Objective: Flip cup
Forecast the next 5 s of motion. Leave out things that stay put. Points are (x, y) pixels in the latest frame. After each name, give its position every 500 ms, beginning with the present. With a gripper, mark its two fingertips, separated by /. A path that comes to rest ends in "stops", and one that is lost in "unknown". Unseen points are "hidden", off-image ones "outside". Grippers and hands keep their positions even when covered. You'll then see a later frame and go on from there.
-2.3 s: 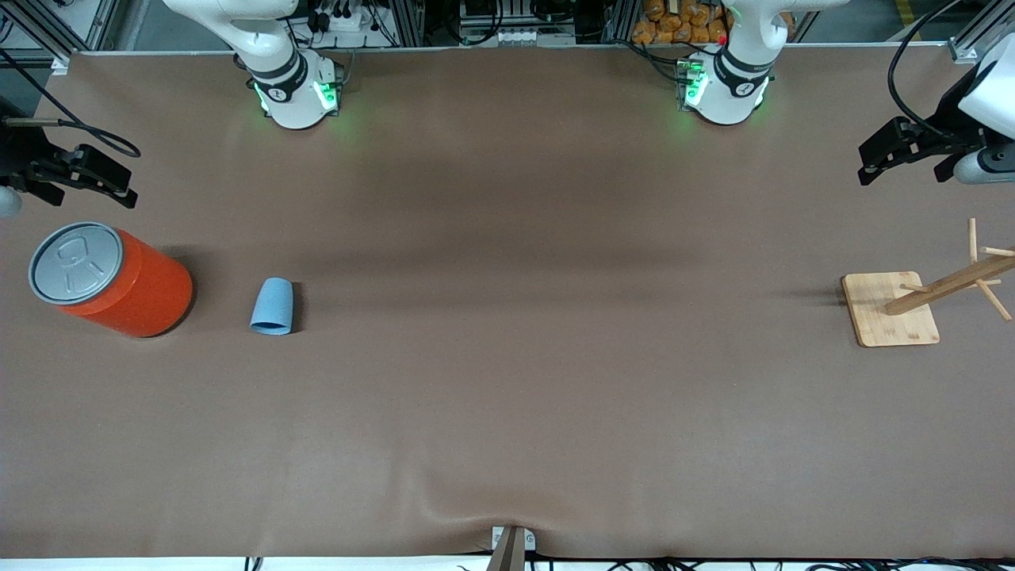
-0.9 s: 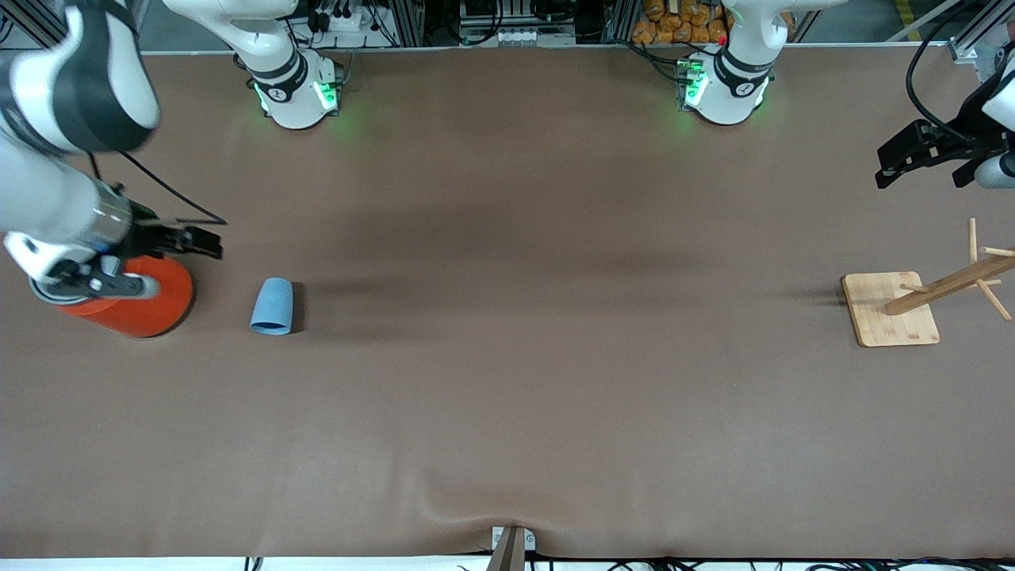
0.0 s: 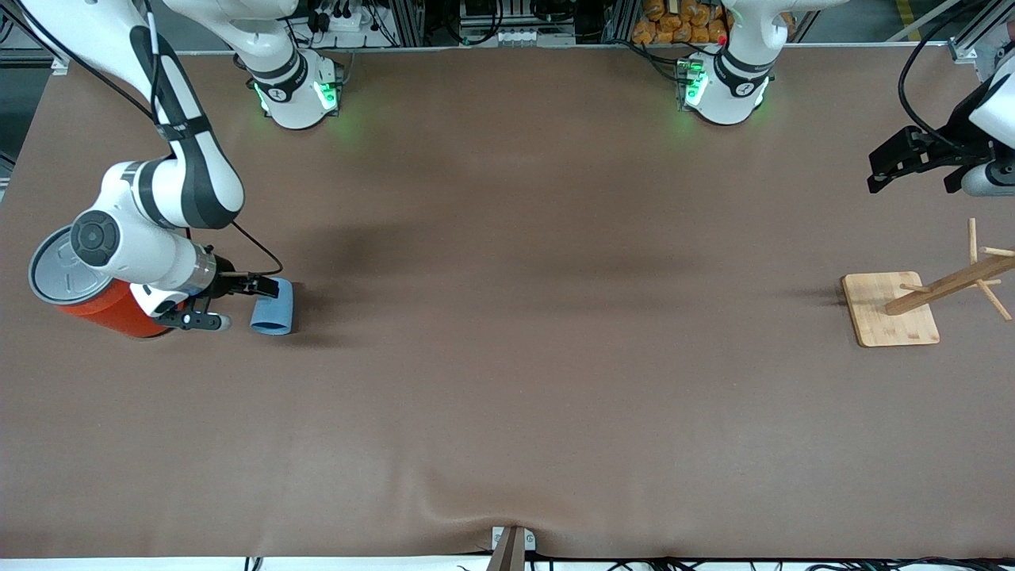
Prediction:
blue cup: (273, 306) (273, 306) (273, 306) (275, 306) (313, 315) (466, 297) (510, 284) (534, 273) (542, 271) stops
robot's left gripper: (873, 188)/(943, 187) (873, 188)/(943, 187) (868, 189)/(937, 189) (864, 193)/(932, 193) (861, 194)/(929, 194) (839, 231)/(899, 232) (783, 297)/(817, 292) (744, 294)/(767, 298) (725, 289)/(741, 298) (695, 285)/(707, 294) (664, 277)/(670, 286)
robot's right gripper: (233, 290)/(274, 293) (244, 304)/(284, 304) (247, 310)/(286, 308) (253, 312)/(285, 310) (282, 325)/(318, 316) (439, 307)/(469, 280) (523, 295)/(529, 261) (548, 281)/(549, 252) (547, 284)/(549, 254) (544, 290)/(546, 255) (539, 265)/(542, 227)

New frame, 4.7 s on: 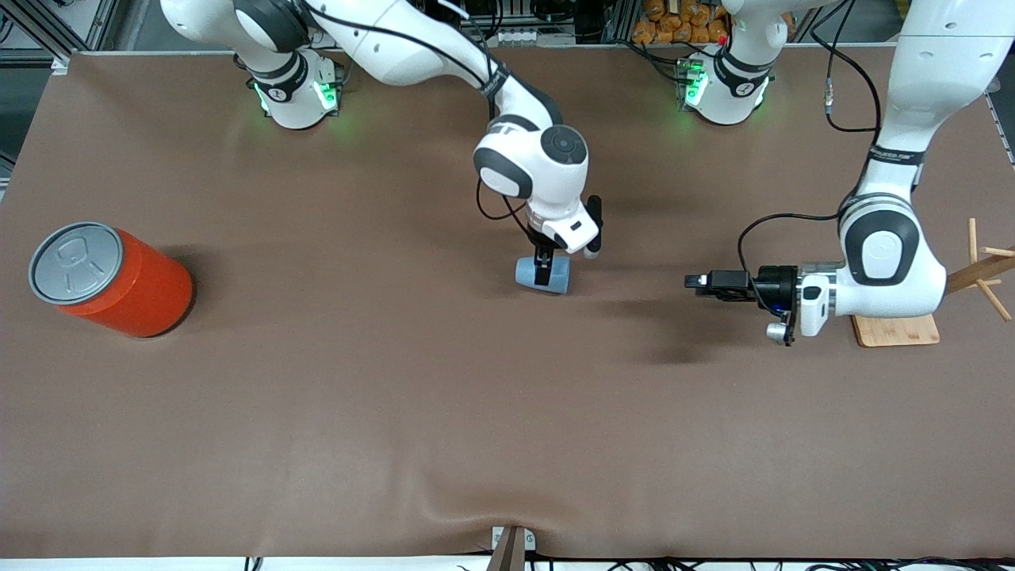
blue cup: (542, 273) (542, 273) (542, 273) (542, 273) (542, 273) (544, 273) (557, 279) (630, 312) (764, 346) (774, 344) (763, 341)
robot's left gripper: (684, 282)/(694, 291) (641, 275)/(648, 283) (601, 275)/(613, 283) (571, 272)/(586, 278) (555, 268)/(572, 274) (543, 265)/(556, 269) (550, 273)/(551, 274) (630, 310)/(632, 311) (751, 340)/(754, 341) (762, 341)/(765, 341) (751, 348)/(778, 349)
robot's right gripper: (540, 282)/(542, 246) (517, 273)/(528, 232) (374, 349)/(410, 310) (251, 376)/(296, 347) (171, 301)/(228, 301) (82, 195)/(144, 201) (88, 201)/(150, 208) (87, 202)/(148, 209) (83, 203)/(146, 208) stops

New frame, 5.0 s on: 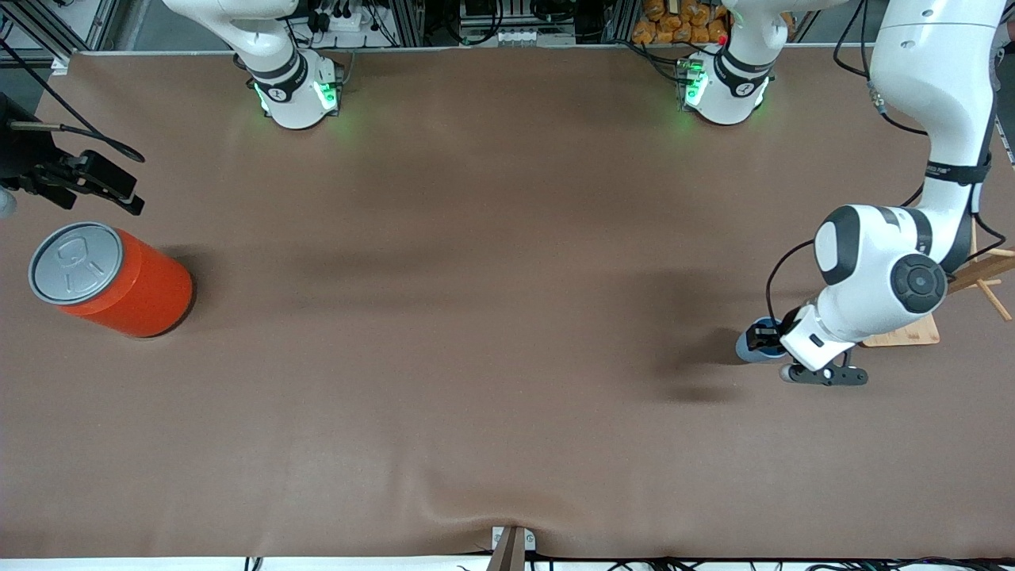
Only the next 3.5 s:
robot's left gripper: (751, 347)/(776, 348) (798, 337)/(851, 340) (863, 310)/(929, 311) (878, 289)/(948, 289) (892, 270)/(961, 269) (875, 237)/(940, 236) (853, 211)/(918, 209) (869, 192)/(937, 189)

